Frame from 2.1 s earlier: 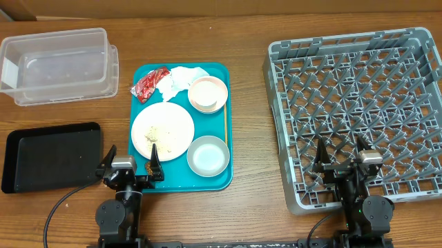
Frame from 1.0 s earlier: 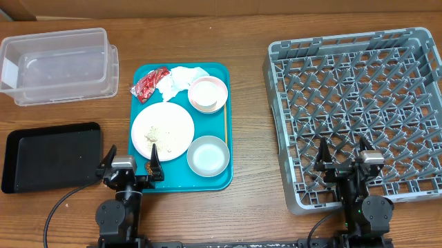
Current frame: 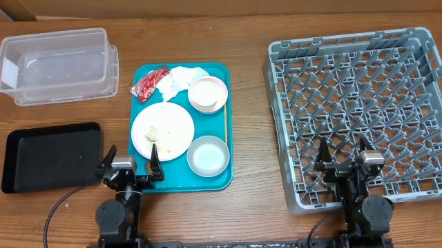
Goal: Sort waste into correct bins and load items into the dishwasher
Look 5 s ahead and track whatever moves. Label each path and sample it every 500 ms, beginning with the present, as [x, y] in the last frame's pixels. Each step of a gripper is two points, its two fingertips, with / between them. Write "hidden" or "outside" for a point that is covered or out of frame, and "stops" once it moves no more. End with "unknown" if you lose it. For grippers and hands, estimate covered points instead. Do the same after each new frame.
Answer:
robot's left gripper: [116, 146]/[153, 145] [119, 146]/[155, 144] [160, 152]/[169, 146] [168, 148]/[175, 152] [138, 175]/[164, 157] [132, 191]/[161, 168] [133, 183]/[162, 162] [139, 183]/[166, 170] [142, 180]/[169, 169] [140, 179]/[167, 169] [144, 179]/[168, 169]

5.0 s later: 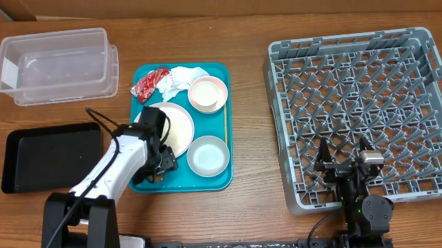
brown food piece: [154, 173] hidden [155, 174] hidden hidden hidden [89, 173] [89, 173] [89, 173] hidden hidden
robot's left gripper: [144, 179]/[168, 169] [146, 179]/[167, 170] [150, 177]/[163, 171] [153, 179]/[161, 176] [137, 150]/[145, 145] [72, 153]/[80, 142] [61, 164]/[76, 131] [129, 128]/[141, 118] [170, 118]/[182, 115] [188, 126]/[200, 123] [185, 128]/[194, 125]

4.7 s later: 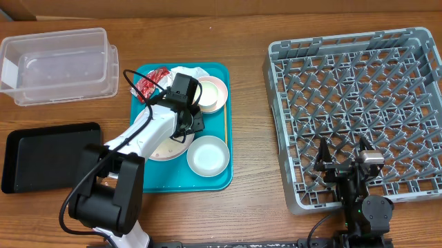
pale pink plate: [163, 131] [161, 134] [160, 136] [155, 139] [149, 129] [149, 129] [148, 129] [144, 131] [134, 114] [89, 125] [76, 130]
white rice: [160, 136] [159, 140] [158, 143] [154, 146] [148, 138] [148, 138] [147, 139] [142, 144] [135, 129] [91, 140] [78, 147]
robot's left gripper: [185, 128]/[196, 124] [186, 128]/[193, 126] [189, 128]/[190, 128] [183, 129]/[183, 129] [177, 115]/[177, 115] [176, 115]/[177, 115] [175, 115]/[175, 115] [170, 119]/[170, 119] [159, 101]/[159, 101] [113, 102]/[113, 102] [75, 106]/[75, 106]

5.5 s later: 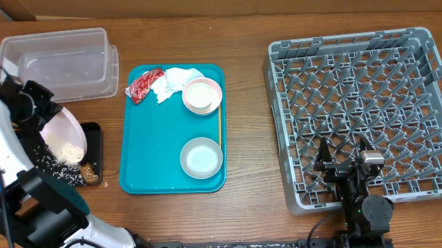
pale pink plate: [64, 134] [57, 124] [40, 127] [38, 134] [45, 134] [63, 122] [107, 117] [142, 127] [149, 134] [152, 137] [155, 139]
robot's left gripper: [61, 107]/[61, 107] [45, 106]/[45, 105] [21, 110]/[21, 110] [14, 115]/[14, 114] [26, 118]/[26, 118] [36, 113]/[35, 112] [118, 95]/[118, 95] [168, 113]/[168, 113] [179, 125]/[180, 125] [179, 124]/[179, 124] [173, 128]/[186, 125]

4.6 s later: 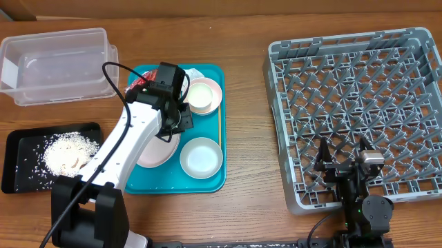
crumpled white napkin: [175, 83] [175, 83] [175, 83] [175, 83] [175, 83] [175, 83] [175, 83] [172, 79] [171, 59] [118, 29] [84, 54]
robot's left gripper: [178, 126]/[179, 126] [174, 128]/[188, 125] [119, 108]/[155, 93] [116, 106]/[151, 90] [136, 75]/[167, 59] [155, 90]/[178, 78] [168, 90]/[178, 85] [170, 84]/[170, 84] [171, 62]/[171, 62] [127, 30]/[127, 30] [60, 50]/[74, 39]

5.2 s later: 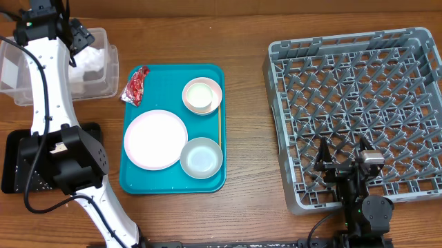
red wrapper: [135, 86] [135, 86] [135, 86] [136, 86] [138, 87] [143, 90] [144, 90] hidden hidden hidden [88, 68]
robot's left gripper: [51, 62]/[79, 41] [112, 58]/[143, 44] [131, 75]/[161, 71] [128, 73]/[155, 72] [137, 84]/[158, 83] [148, 90]/[153, 89] [140, 77]/[155, 76] [146, 88]/[150, 87] [145, 79]/[145, 79] [91, 28]/[92, 28] [49, 67]/[79, 49]

